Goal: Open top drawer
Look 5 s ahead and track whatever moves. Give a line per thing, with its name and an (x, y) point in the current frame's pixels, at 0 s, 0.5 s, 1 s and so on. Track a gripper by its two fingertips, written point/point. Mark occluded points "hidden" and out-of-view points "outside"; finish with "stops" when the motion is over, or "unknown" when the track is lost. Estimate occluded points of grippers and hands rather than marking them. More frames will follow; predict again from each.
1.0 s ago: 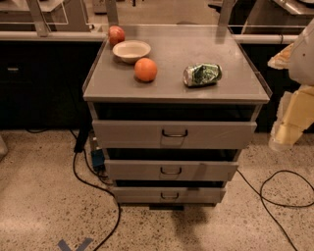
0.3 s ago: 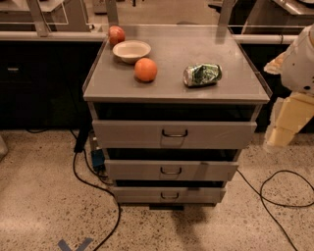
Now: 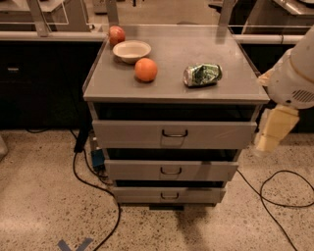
robot gripper with yellow fingers: (261, 154)/(258, 81) (245, 158)/(244, 92) (231, 162)/(229, 103) (222, 165)/(221, 109) (214, 167)/(214, 113) (208, 167)/(208, 115) (203, 165)/(204, 116) (205, 165)/(204, 118) (210, 165)/(208, 119) (215, 172)/(211, 124) (217, 175)/(212, 126)

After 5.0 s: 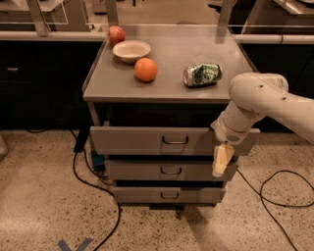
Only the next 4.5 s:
grey top drawer: (174, 137) (174, 138) (174, 139) (174, 147) (175, 155) (175, 159) (175, 162) (175, 164) (175, 164) (176, 168)
robot gripper with yellow fingers: (217, 175)/(212, 126) (211, 174)/(206, 126) (211, 175)/(206, 127) (215, 180)/(209, 134) (218, 185)/(211, 141) (224, 201)/(216, 151) (230, 216)/(220, 161) (234, 227)/(223, 169) (234, 230)/(223, 171) (237, 235)/(226, 177)

